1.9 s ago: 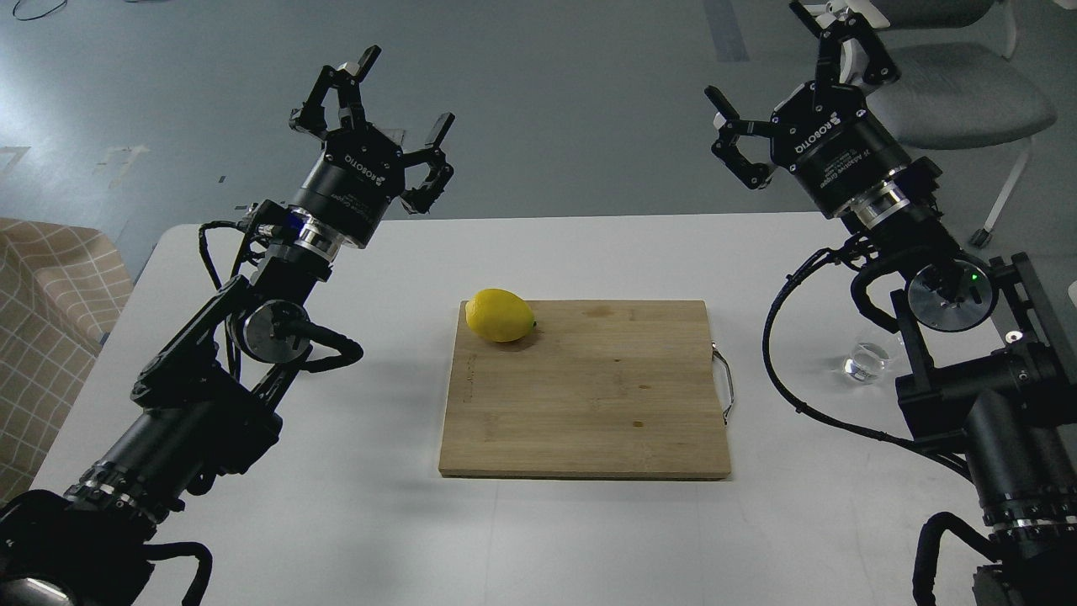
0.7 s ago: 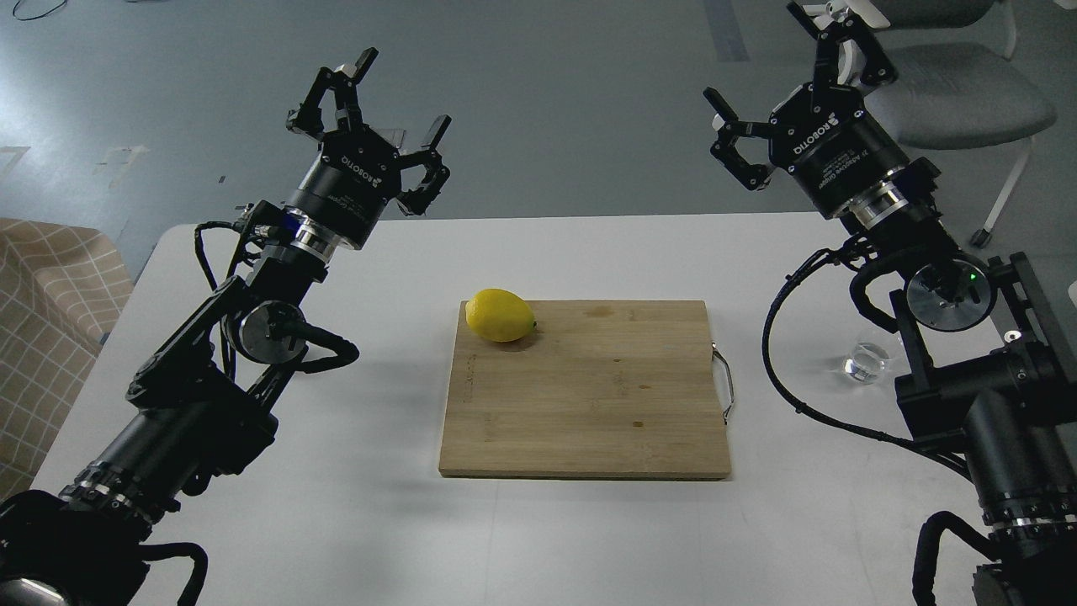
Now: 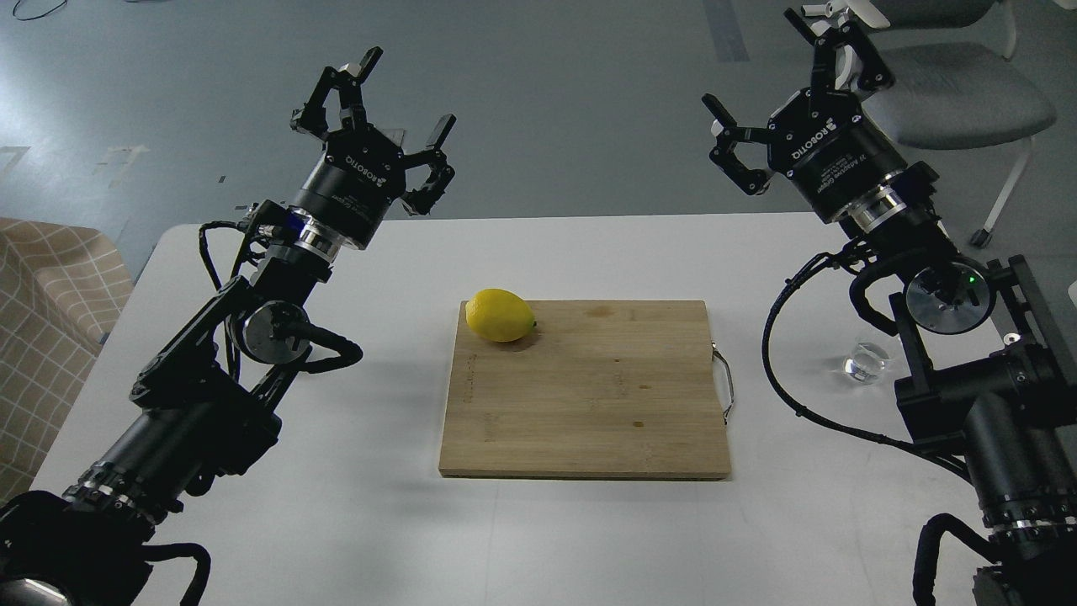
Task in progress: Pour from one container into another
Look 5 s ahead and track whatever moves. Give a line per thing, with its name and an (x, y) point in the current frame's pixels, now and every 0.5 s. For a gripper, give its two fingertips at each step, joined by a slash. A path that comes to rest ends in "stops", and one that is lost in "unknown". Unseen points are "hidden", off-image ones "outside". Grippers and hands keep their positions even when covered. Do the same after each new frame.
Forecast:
robot's left gripper: (377, 53)/(445, 114) (386, 58)/(454, 118) (408, 68)/(469, 132) (438, 70)/(473, 137) (465, 104)/(432, 114) (394, 200)/(339, 157) (268, 296)/(209, 247) (239, 360)/(180, 330) (259, 389)/(203, 372) (283, 366)/(228, 355) (296, 358)/(241, 349)

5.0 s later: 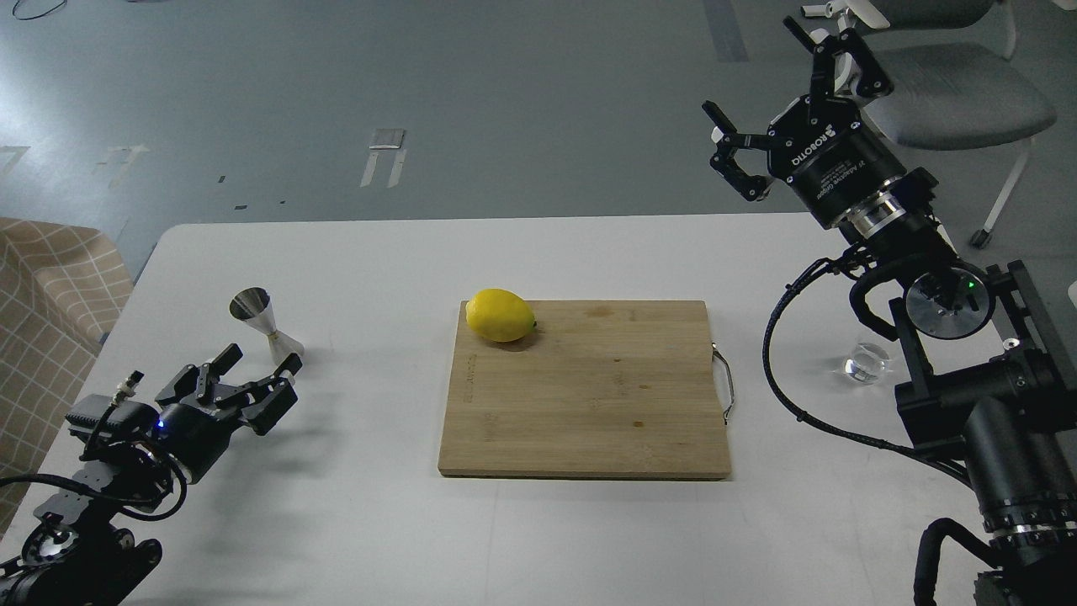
steel jigger: (268, 327) (268, 327) (268, 327) (268, 327) (271, 325) (265, 289) (251, 219) (323, 157) (394, 95) (523, 168) (592, 247)
robot's left gripper: (298, 357)/(243, 348) (309, 342)/(255, 333) (306, 332)/(265, 327) (290, 323)/(271, 321) (283, 322)/(280, 322) (277, 282)/(274, 282) (265, 206)/(261, 206) (311, 113)/(307, 112) (427, 94)/(424, 91) (566, 182)/(563, 179) (623, 286)/(620, 281)
robot's right gripper: (784, 26)/(709, 101) (785, 26)/(709, 101) (785, 25)/(709, 100) (785, 22)/(709, 97) (785, 22)/(709, 98) (785, 23)/(709, 98) (785, 21)/(709, 97) (792, 17)/(714, 92) (813, 7)/(731, 81) (821, 5)/(736, 78) (822, 4)/(737, 77)

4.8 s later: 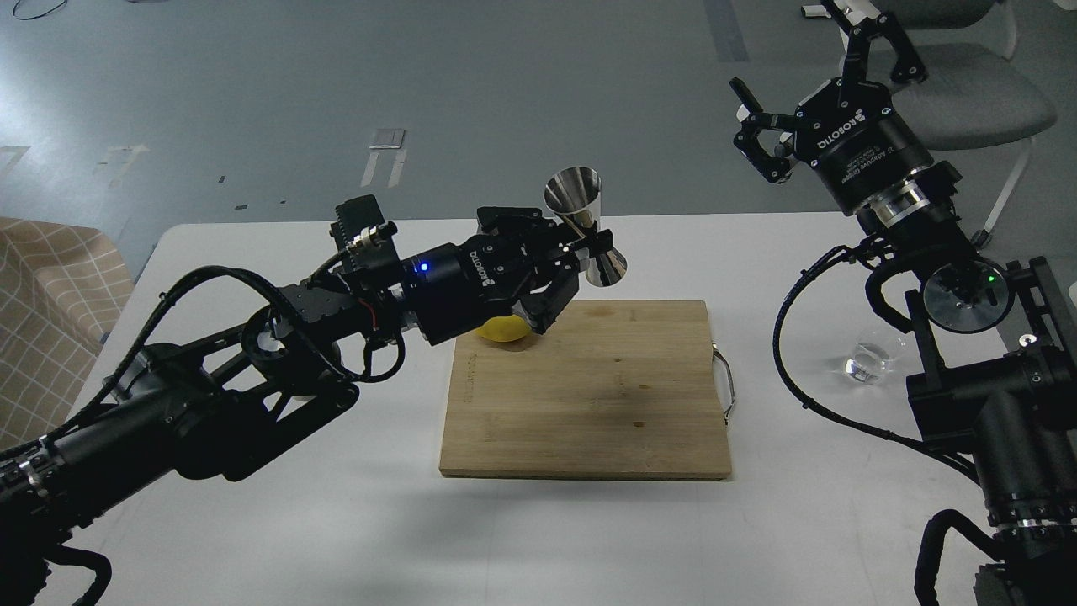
steel jigger: (584, 224) (603, 276) (617, 317) (615, 327) (613, 340) (604, 345) (596, 345) (587, 345) (582, 346) (574, 344) (572, 346)
robot's left gripper: (615, 248)/(612, 244) (621, 320)/(618, 316) (632, 324)/(629, 320) (632, 337)/(630, 333) (628, 348)/(626, 344) (620, 354)/(618, 351) (610, 351)/(608, 348) (597, 350)/(596, 347) (595, 354)/(593, 351) (583, 351)/(580, 347) (584, 353)/(579, 347)

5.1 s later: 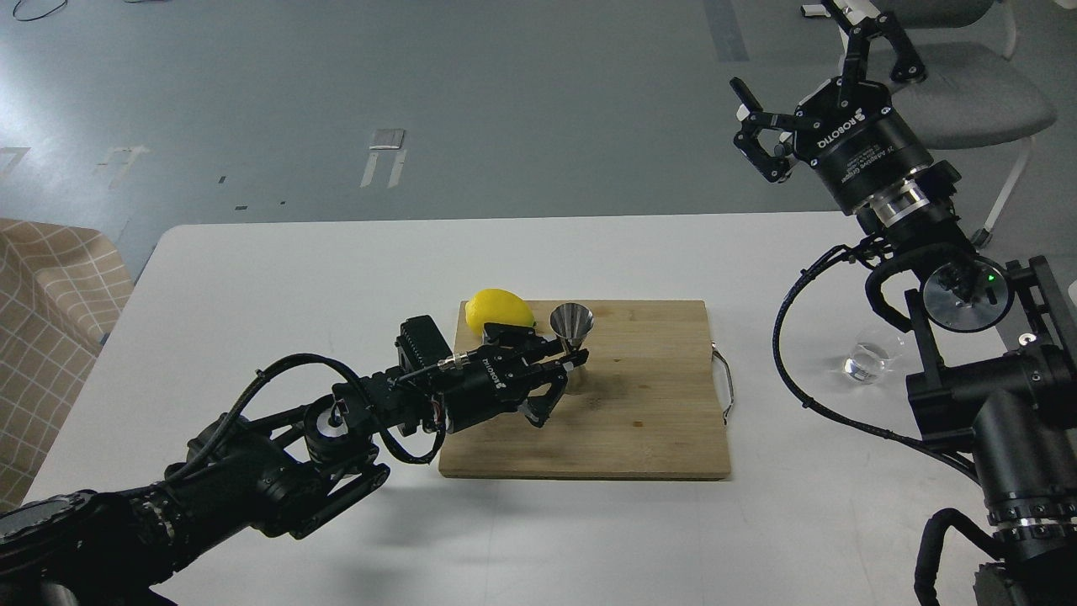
robot's left gripper: (585, 354)/(579, 346) (590, 359)/(577, 341) (594, 368)/(574, 340) (598, 380)/(571, 339) (589, 392)/(561, 350) (566, 391)/(538, 348) (536, 381)/(509, 338) (476, 372)/(448, 330) (387, 284)/(348, 259) (336, 126)/(314, 153) (315, 6)/(359, 73)

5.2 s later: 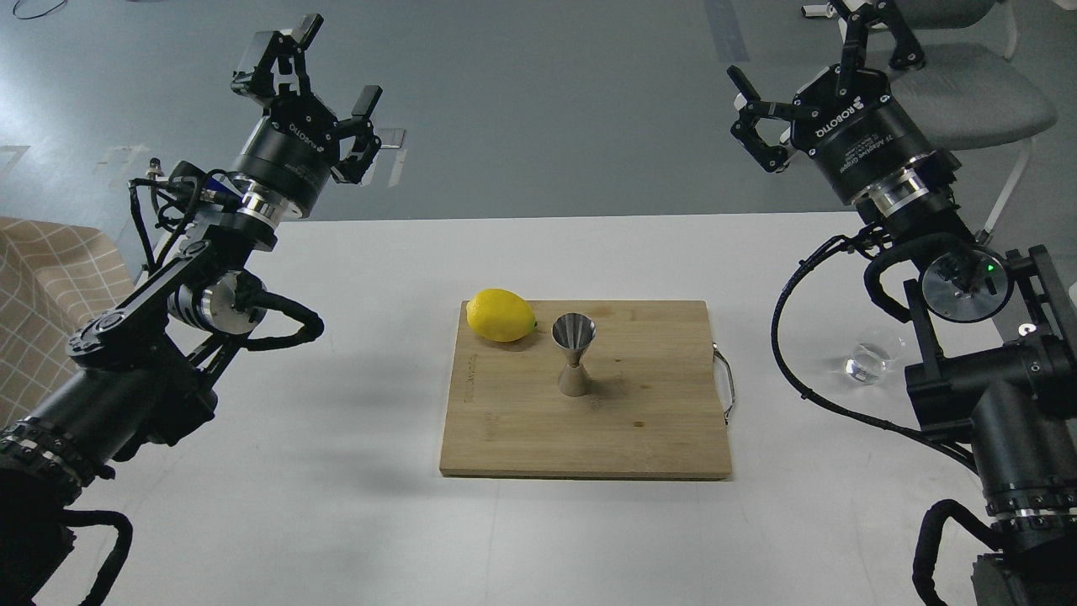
robot's left gripper: (315, 31)/(378, 93) (337, 61)/(405, 116) (336, 65)/(404, 119) (336, 68)/(404, 122) (339, 76)/(406, 129) (347, 90)/(412, 142) (347, 94)/(411, 146) stops
robot's right gripper: outside/(735, 66) outside/(738, 69) (870, 22)/(775, 75) (898, 88)/(807, 127) (939, 159)/(848, 191) (980, 223)/(884, 249) (993, 275)/(901, 290) (987, 322)/(901, 331) (978, 363)/(896, 369) (964, 372)/(884, 378) (951, 376)/(875, 380)

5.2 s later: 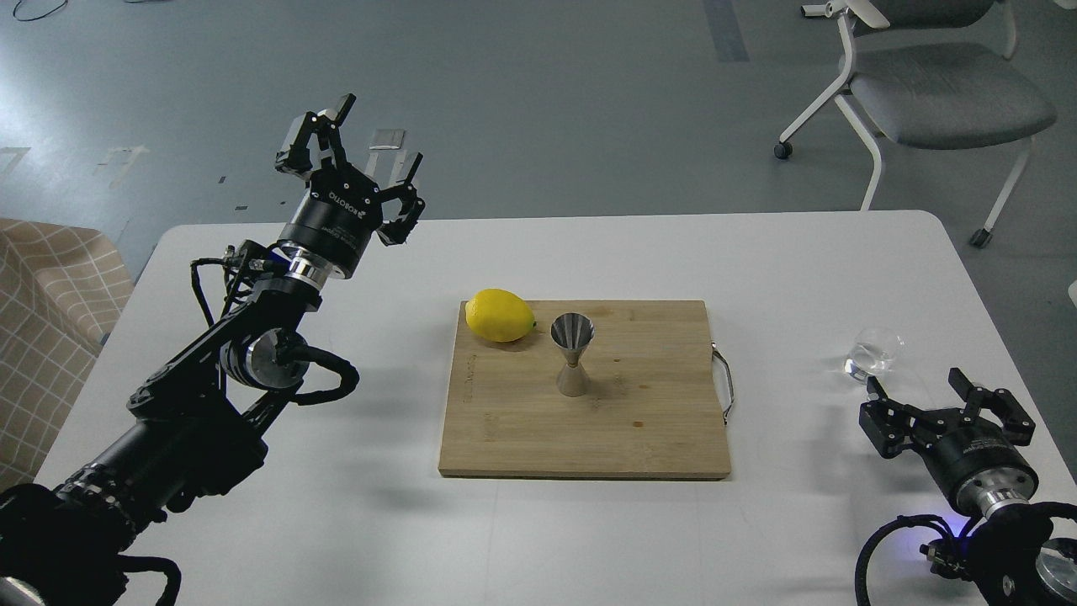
robot's right gripper: (949, 375)/(873, 381) (944, 367)/(869, 375) (924, 366)/(855, 375) (920, 364)/(852, 373) (918, 363)/(850, 371) (915, 361)/(848, 369) (910, 357)/(847, 365) (907, 356)/(847, 363) (905, 351)/(846, 358) (894, 353)/(841, 360) (887, 352)/(846, 358)

